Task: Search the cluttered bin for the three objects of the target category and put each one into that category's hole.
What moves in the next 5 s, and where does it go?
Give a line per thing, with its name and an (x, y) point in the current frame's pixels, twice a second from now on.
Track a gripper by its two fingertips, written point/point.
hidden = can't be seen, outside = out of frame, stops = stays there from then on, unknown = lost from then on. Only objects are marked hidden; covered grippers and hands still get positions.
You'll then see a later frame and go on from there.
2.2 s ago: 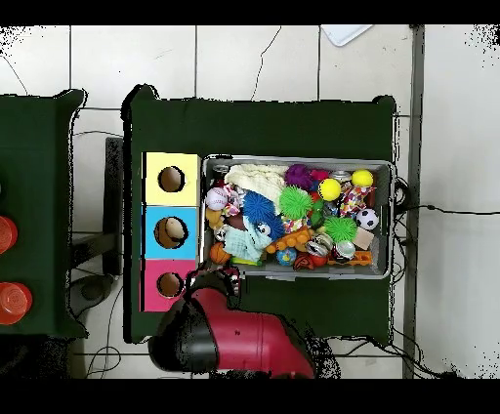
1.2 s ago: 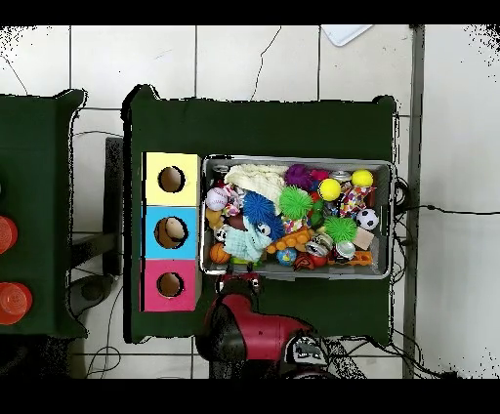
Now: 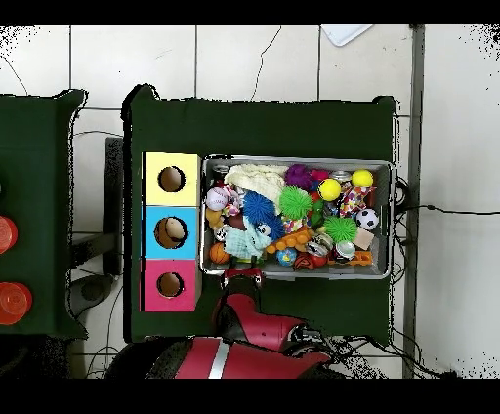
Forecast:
light blue cloth: (246, 240) (245, 238) (245, 238) (245, 238) (246, 238) (247, 239) (248, 240) (248, 240) (252, 242) (259, 246) (266, 247)
gripper: (241, 257)/(255, 256) (238, 257)/(251, 255) (237, 256)/(251, 255) (238, 256)/(251, 254) (240, 255)/(253, 252) (252, 254)/(254, 254) (255, 254)/(255, 254) (255, 254)/(255, 254) (266, 253)/(266, 253) (283, 251)/(283, 251) (294, 250)/(294, 250)

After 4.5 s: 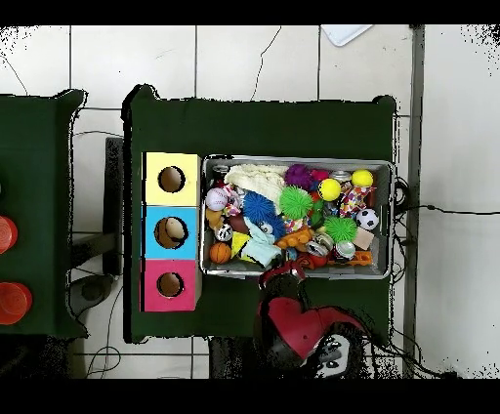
light blue cloth: (260, 246) (267, 247) (272, 245) (282, 232) (289, 222) (297, 217) (301, 218) (301, 221) (303, 225) (315, 237) (319, 240)
gripper: (285, 250)/(285, 250) (296, 249)/(296, 249) (304, 243)/(304, 243) (322, 229)/(322, 229) (332, 215)/(332, 215) (341, 205)/(341, 205) (343, 215)/(343, 215) (341, 229)/(341, 229) (340, 245)/(340, 245) (350, 265)/(350, 265) (355, 265)/(355, 265)

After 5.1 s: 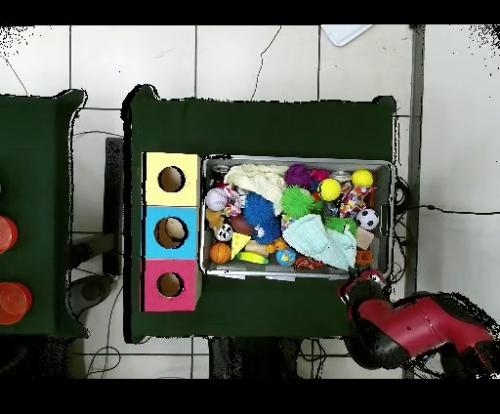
light blue cloth: (320, 241) (318, 238) (318, 236) (321, 235) (329, 236) (348, 242) (355, 245) stops
gripper: (355, 265)/(355, 265) (352, 253)/(352, 253) (356, 245)/(356, 245) (360, 240)/(360, 240) (369, 245)/(369, 245) (387, 261)/(387, 261) (382, 270)/(394, 263) (364, 267)/(379, 262) (324, 272)/(339, 267) (277, 268)/(291, 260) (238, 259)/(251, 251)

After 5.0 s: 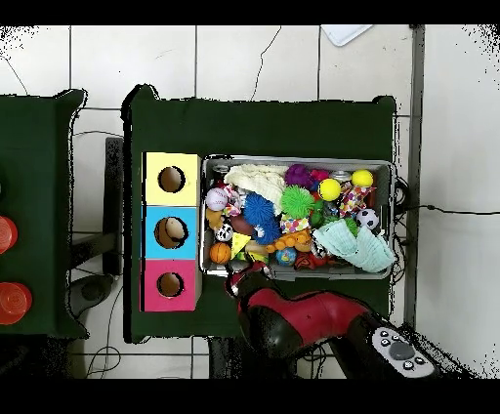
gripper: (234, 261)/(247, 253) (228, 273)/(241, 266) (227, 273)/(241, 267) (227, 272)/(241, 267) (227, 272)/(241, 267) (227, 271)/(241, 267) (229, 267)/(244, 263) (231, 261)/(246, 257) (224, 258)/(238, 254) (219, 255)/(234, 251) (218, 251)/(233, 247)

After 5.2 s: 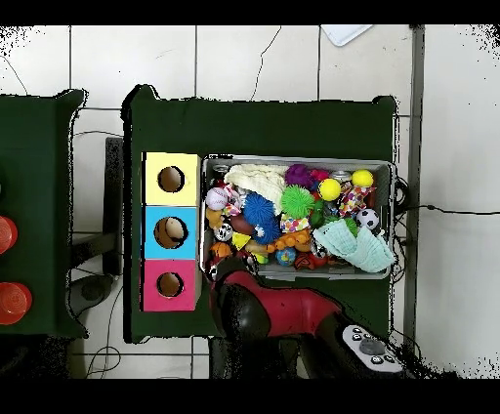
gripper: (219, 248)/(234, 244) (222, 235)/(237, 231) (221, 229)/(236, 225) (219, 232)/(233, 229) (220, 238)/(234, 234) (225, 239)/(239, 234) (233, 228)/(247, 225) (234, 226)/(248, 223) (225, 227)/(239, 224) (222, 230)/(235, 226) (219, 233)/(232, 227)

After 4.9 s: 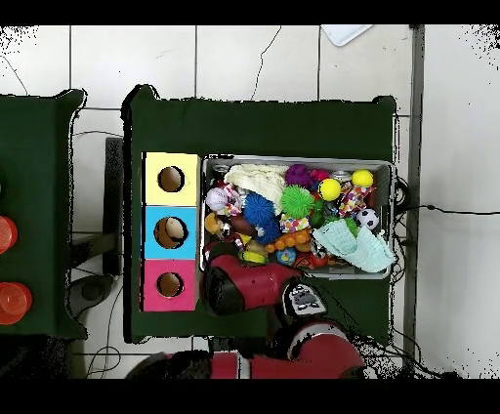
black and white ball: (224, 226) (227, 224) (234, 221) (237, 220) (242, 217) (241, 217) (240, 218) (238, 218) (233, 218) (229, 218) (228, 218)
brown toy football: (242, 225) (246, 223) (251, 218) (254, 215) (258, 210) hidden hidden hidden hidden (246, 211) (246, 211)
blue spiky ball: (259, 208) (261, 207) (265, 204) (267, 203) (270, 201) (268, 202) (267, 202) (265, 202) (263, 205) stops
gripper: (219, 233)/(232, 227) (226, 228)/(237, 221) (234, 226)/(246, 219) (238, 226)/(249, 219) (252, 223)/(264, 217) (259, 216)/(272, 211) (260, 210)/(274, 206) (252, 214)/(266, 211) (242, 215)/(256, 214) (240, 214)/(248, 212) (241, 214)/(242, 214)

